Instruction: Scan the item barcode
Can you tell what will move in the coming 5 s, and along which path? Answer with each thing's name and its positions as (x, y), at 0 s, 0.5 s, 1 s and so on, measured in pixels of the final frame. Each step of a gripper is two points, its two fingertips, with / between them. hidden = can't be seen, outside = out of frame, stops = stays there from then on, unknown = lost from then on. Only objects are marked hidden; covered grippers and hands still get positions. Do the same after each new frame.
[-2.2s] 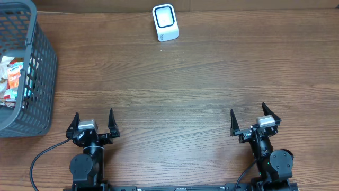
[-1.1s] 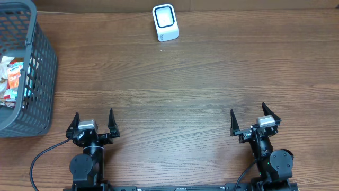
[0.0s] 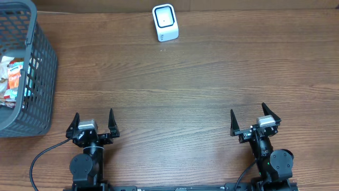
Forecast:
robot's left gripper: (81, 115)/(109, 111) (81, 115)/(109, 111) (81, 115)/(109, 111) (81, 115)/(109, 111) (81, 115)/(109, 111) (81, 115)/(109, 111) (81, 115)/(109, 111) (81, 115)/(109, 111) (81, 115)/(109, 111) (81, 115)/(109, 111) (75, 108)/(105, 105)

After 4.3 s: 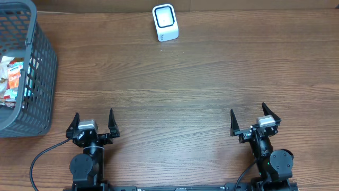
robot's left gripper: (81, 115)/(109, 111) (79, 113)/(108, 109) (71, 105)/(104, 103) (27, 121)/(78, 117) outside/(43, 106) (19, 71)/(69, 69) (60, 69)/(97, 69) outside/(39, 39) outside outside/(12, 75) (4, 85)/(30, 75)

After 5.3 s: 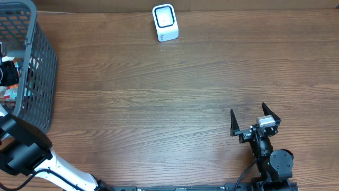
teal wipes packet: (17, 81) (17, 81) (17, 81) (17, 81) (17, 80) (16, 76) (8, 64) hidden hidden hidden (178, 49)
robot's left gripper: (6, 84)/(33, 76) (17, 89)/(42, 82) (25, 92)/(43, 86) (27, 91)/(41, 87) (25, 91)/(42, 86) (27, 91)/(38, 87) (11, 79)/(24, 74) outside outside/(5, 14) (94, 43)/(111, 38) (168, 63)/(183, 63)

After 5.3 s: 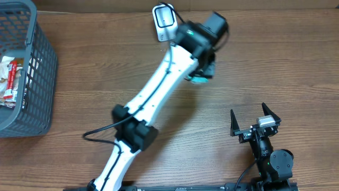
teal wipes packet: (203, 66) (229, 85) (228, 91) (227, 95) (227, 97) (227, 97) (227, 97) (227, 97) (224, 95) (222, 94) (213, 94)
jar with green lid: hidden (226, 89) (224, 96) (224, 99) stops
robot's left gripper: (192, 75)/(206, 76) (215, 89)/(229, 91) (216, 96)/(228, 98) (218, 101)/(231, 102) (214, 102)/(240, 106) (215, 95)/(240, 101) (218, 94)/(237, 101) (221, 94)/(234, 100) (221, 93)/(233, 97) (215, 91)/(226, 95) (199, 92)/(210, 97)

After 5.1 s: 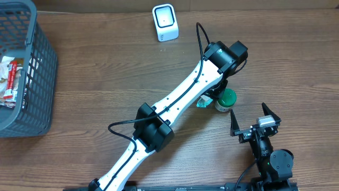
orange tissue pack: (207, 92) (201, 93) (199, 93) hidden hidden hidden hidden (196, 91) (195, 92) (194, 93) (189, 94)
robot's left gripper: (198, 92)/(209, 97) (195, 90)/(207, 95) (195, 84)/(207, 88) (204, 86)/(213, 89) (211, 92)/(218, 95) (212, 93)/(213, 94) (216, 98)/(216, 98) (207, 87)/(210, 88) (186, 78)/(196, 82) (186, 93)/(193, 96) (176, 97)/(179, 98)

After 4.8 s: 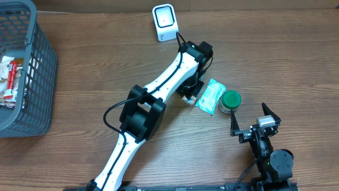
orange tissue pack: (193, 94) (183, 93) stops
robot's left gripper: (184, 98)/(186, 99) (171, 91)/(179, 94) (172, 86)/(187, 93) (172, 90)/(186, 97) (170, 88)/(183, 93) (172, 87)/(186, 92) (171, 86)/(184, 90) (173, 86)/(183, 90) (175, 91)/(186, 95) (174, 84)/(188, 89) (172, 85)/(180, 87)

